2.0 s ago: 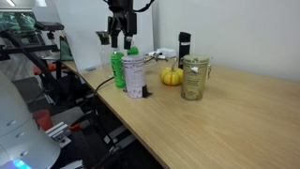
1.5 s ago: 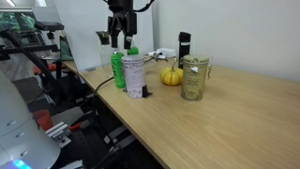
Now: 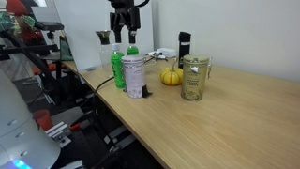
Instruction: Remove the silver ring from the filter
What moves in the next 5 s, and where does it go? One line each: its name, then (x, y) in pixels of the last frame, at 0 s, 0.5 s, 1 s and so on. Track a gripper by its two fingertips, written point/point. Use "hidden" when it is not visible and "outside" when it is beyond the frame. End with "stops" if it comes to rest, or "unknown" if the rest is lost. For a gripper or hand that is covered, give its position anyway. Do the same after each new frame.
gripper: (132, 44)/(119, 43) (138, 29)/(123, 32) (138, 18)/(123, 23) (135, 18)/(120, 23) (135, 18)/(120, 23) (128, 11)/(113, 16) (123, 16)/(109, 20) (118, 12)/(104, 17) (112, 17)/(97, 21) (108, 20)/(92, 22) (107, 20)/(92, 22)

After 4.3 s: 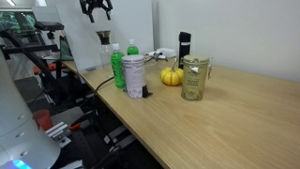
gripper: (109, 20)/(94, 23) (107, 20)/(92, 22) (107, 21)/(92, 23) (104, 24)/(89, 26) (103, 28)/(89, 29) (105, 27)/(90, 29) (106, 28)/(91, 29) (105, 31)/(97, 32) (107, 31)/(99, 32) stops

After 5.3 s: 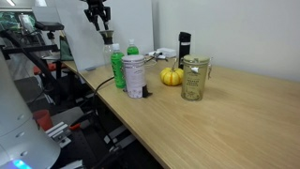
gripper: (107, 30)/(99, 30) (107, 31)/(101, 31) (108, 31)/(103, 32) (108, 30)/(103, 30) (111, 30)/(105, 30) (111, 31)/(105, 31) (110, 34)/(105, 34) (108, 34)/(105, 34) (107, 34)/(106, 34) (108, 32)/(107, 32) (108, 27)/(108, 27)

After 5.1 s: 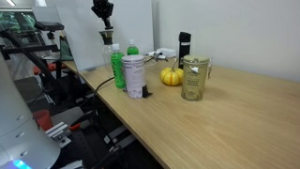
round silver filter lid: (109, 28) (121, 18) (120, 15) (118, 16) (124, 17) (123, 18) (123, 23) (125, 30) (122, 42) (117, 56) (111, 71)
gripper: (109, 26)/(108, 26) (120, 16)/(119, 16) (118, 13)/(118, 13) (117, 13)/(116, 13) (123, 14)/(123, 14) (122, 15)/(122, 15) (121, 15)/(121, 16) (123, 21)/(123, 22) (118, 48)/(119, 48) (105, 69)/(106, 69) (106, 69)/(108, 69)

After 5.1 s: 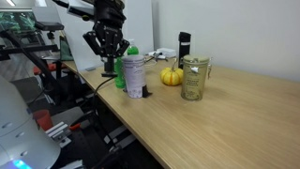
round silver filter lid: (110, 75) (130, 88) (146, 97) (160, 105) (164, 108) (165, 110) (165, 113) stops
gripper: (109, 71)/(111, 71) (130, 86)/(131, 85) (146, 95)/(147, 95) (161, 102)/(162, 102) (165, 104)/(166, 104) (163, 105)/(167, 104) (157, 102)/(171, 101) (145, 94)/(163, 93) (143, 78)/(161, 76) (145, 58)/(163, 55) (144, 53)/(161, 49)

